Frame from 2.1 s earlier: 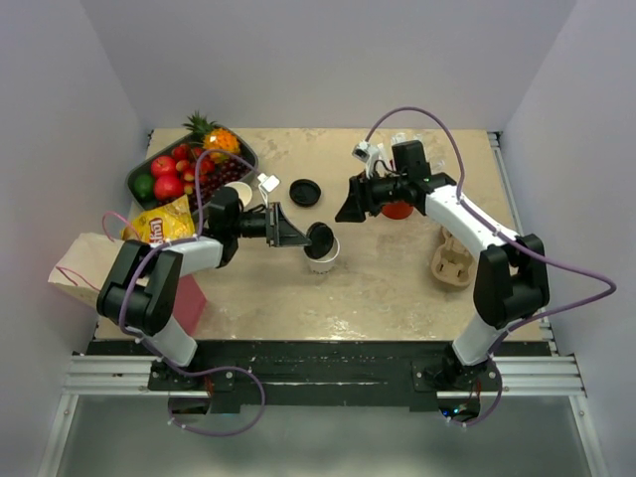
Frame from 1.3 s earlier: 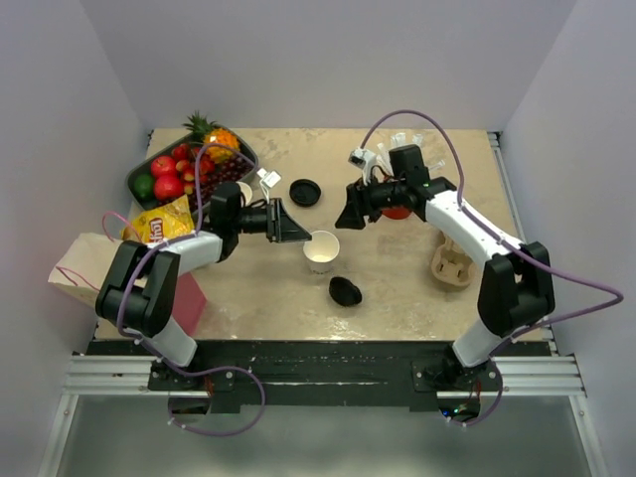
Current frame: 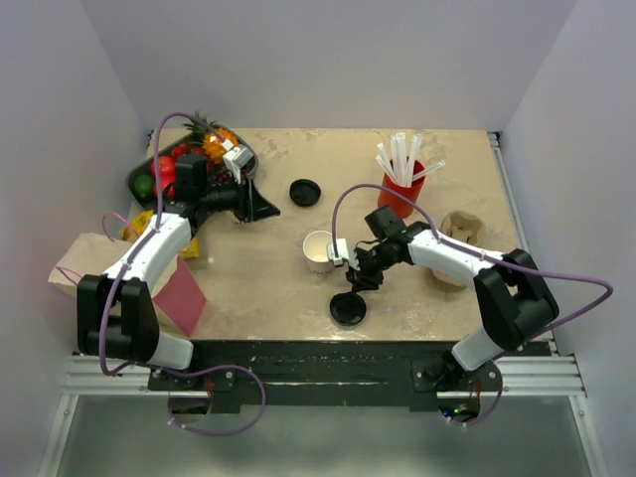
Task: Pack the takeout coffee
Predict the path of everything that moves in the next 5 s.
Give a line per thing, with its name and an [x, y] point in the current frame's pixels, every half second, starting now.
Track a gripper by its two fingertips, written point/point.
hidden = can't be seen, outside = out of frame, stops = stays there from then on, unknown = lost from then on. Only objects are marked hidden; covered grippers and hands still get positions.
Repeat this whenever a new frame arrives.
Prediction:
black plastic cup lid: [348, 308] [351, 304] [355, 302] [354, 315] stops
robot's left gripper: [274, 207]/[279, 211] [272, 201]/[277, 205] [272, 201]/[277, 204] [273, 197]/[277, 201] [271, 197]/[276, 201] [269, 201]/[274, 204] [267, 203]/[272, 207] [311, 265]/[309, 277] [342, 324]/[335, 332] [347, 330]/[343, 336] [344, 332]/[344, 332]
robot's right gripper: [352, 291]/[350, 280] [351, 294]/[350, 286] [353, 293]/[353, 291] [346, 246]/[346, 243] [361, 290]/[363, 280] [361, 300]/[363, 294] [358, 302]/[359, 296] [364, 248]/[368, 239] [378, 193]/[389, 185] [387, 192]/[400, 184] [389, 193]/[401, 184]

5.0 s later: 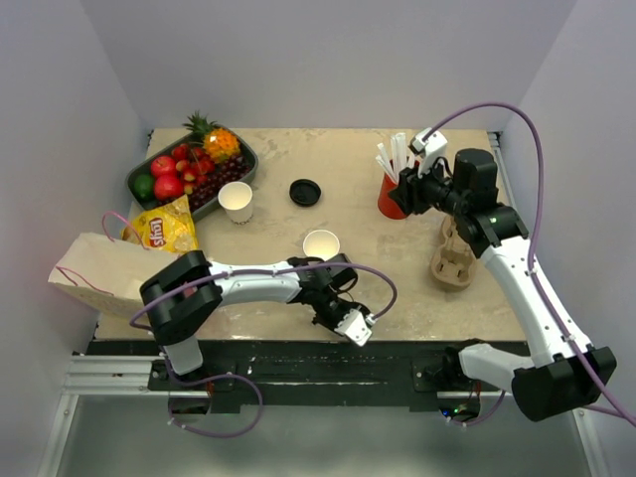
black plastic cup lid: [353, 320] [366, 262] [351, 210] [347, 194] stops
robot's left gripper: [345, 331]/[345, 331] [382, 235]/[382, 235] [353, 191]/[353, 191] [350, 203]/[350, 208] [343, 184]/[344, 194] [303, 187]/[304, 192] [302, 195]/[302, 200] [304, 194]/[304, 199] [303, 199]/[303, 203] [302, 204]/[302, 205] [301, 205]/[301, 205]
robot's right gripper: [389, 193]/[402, 184] [405, 168]/[419, 161] [412, 146]/[426, 138] [410, 154]/[424, 147] [407, 156]/[420, 149] [400, 171]/[412, 163] [399, 175]/[411, 167] [398, 176]/[410, 168] stops

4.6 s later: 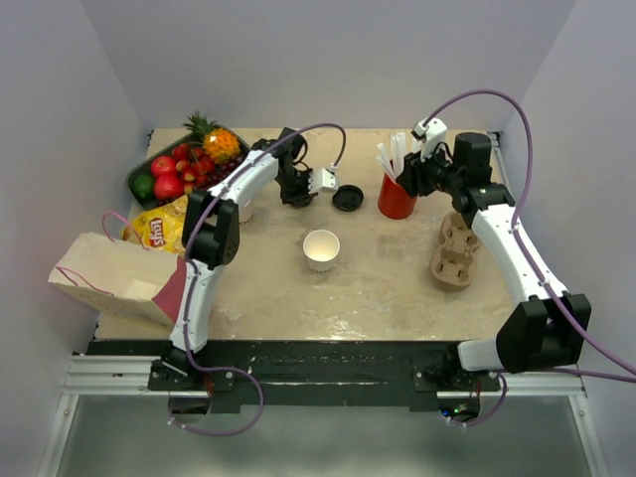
black plastic cup lid: [299, 193] [300, 192] [306, 174] [326, 190] [338, 218] [335, 234] [325, 237] [322, 236] [321, 242] stops
robot's left gripper: [301, 204]/[301, 205] [302, 204]/[302, 204] [307, 181]/[307, 181] [324, 187]/[324, 187] [331, 237]/[331, 237] [327, 232]/[327, 232] [320, 231]/[320, 231] [316, 230]/[316, 230] [313, 229]/[313, 229] [311, 230]/[312, 231] [321, 237]/[325, 247]
robot's right gripper: [397, 179]/[409, 172] [397, 179]/[409, 171] [396, 179]/[408, 171] [387, 180]/[398, 171] [392, 200]/[404, 187] [371, 224]/[380, 211] [349, 230]/[356, 216] [342, 229]/[349, 215] [338, 240]/[346, 227] [335, 244]/[343, 231] [333, 240]/[342, 227]

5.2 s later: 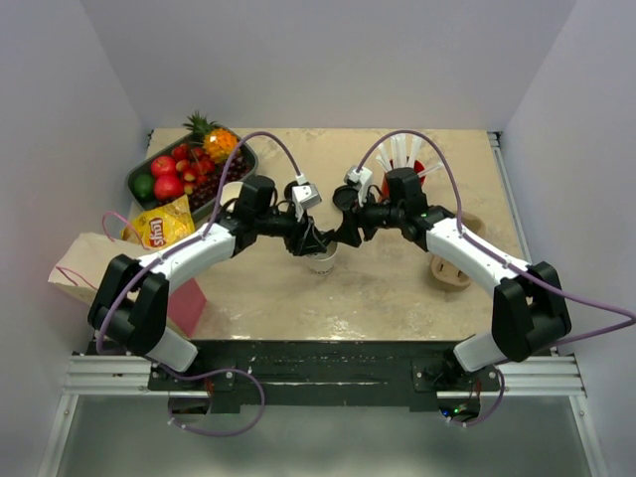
robot's left gripper: [322, 237]/[326, 249] [323, 234]/[326, 241] [325, 236]/[326, 241] [322, 236]/[322, 237] [318, 245]/[318, 245] [318, 233]/[318, 233] [319, 229]/[320, 229] [322, 235]/[323, 234] [322, 234]/[322, 233] [314, 234]/[314, 232] [311, 216]/[314, 219]
robot's right gripper: [332, 238]/[341, 226] [332, 238]/[341, 226] [334, 236]/[343, 223] [337, 237]/[346, 223] [339, 241]/[348, 228] [335, 241]/[344, 229] [338, 245]/[348, 233] [339, 249]/[349, 238] [338, 247]/[348, 236] [337, 246]/[347, 235] [338, 236]/[342, 217]

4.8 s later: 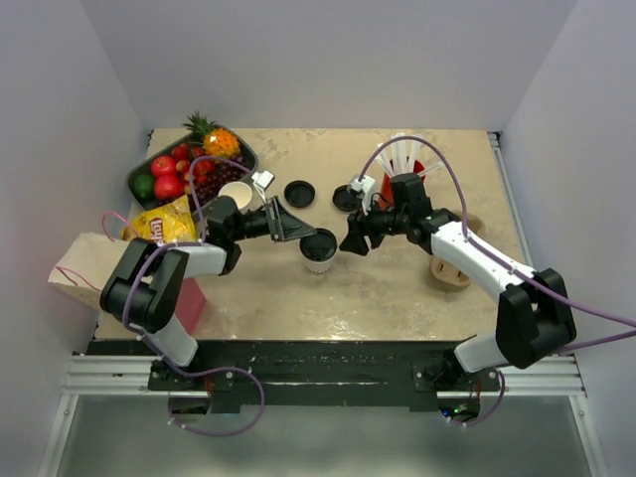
black plastic cup lid: [318, 244] [317, 244] [317, 243] [317, 243] [316, 243] [315, 242] [302, 222] [311, 217] [317, 239] stops
robot's left gripper: [314, 231]/[315, 230] [289, 179]/[295, 184] [236, 180]/[246, 182] [238, 181]/[247, 182] [239, 180]/[248, 182] [240, 183]/[248, 184] [242, 189]/[251, 192] [266, 200]/[273, 217] [295, 219]/[299, 236] [306, 229]/[308, 245] [306, 226]/[310, 244]
robot's right gripper: [340, 247]/[348, 234] [329, 261]/[324, 240] [326, 274]/[320, 262] [322, 267]/[318, 258] [320, 263]/[319, 260] [318, 260]/[318, 260] [305, 238]/[305, 237] [311, 219]/[311, 219] [318, 232]/[318, 232] stops

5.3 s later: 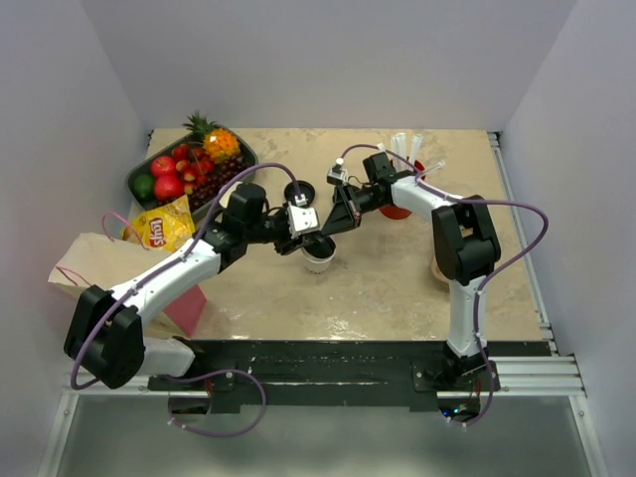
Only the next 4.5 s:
robot's left gripper: [309, 223]/[313, 241] [311, 226]/[314, 243] [314, 226]/[317, 243] [318, 229]/[322, 245] [319, 233]/[322, 249] [319, 236]/[322, 252] [320, 237]/[323, 253] [297, 221]/[308, 234] [296, 238]/[307, 244] [298, 251]/[308, 255]
robot's right gripper: [321, 233]/[321, 234] [324, 228]/[324, 230] [325, 228]/[325, 230] [325, 230]/[326, 233] [325, 231]/[327, 234] [326, 233]/[328, 235] [327, 233]/[329, 235] [332, 232]/[335, 229] [325, 245]/[331, 242] [324, 255]/[329, 253]

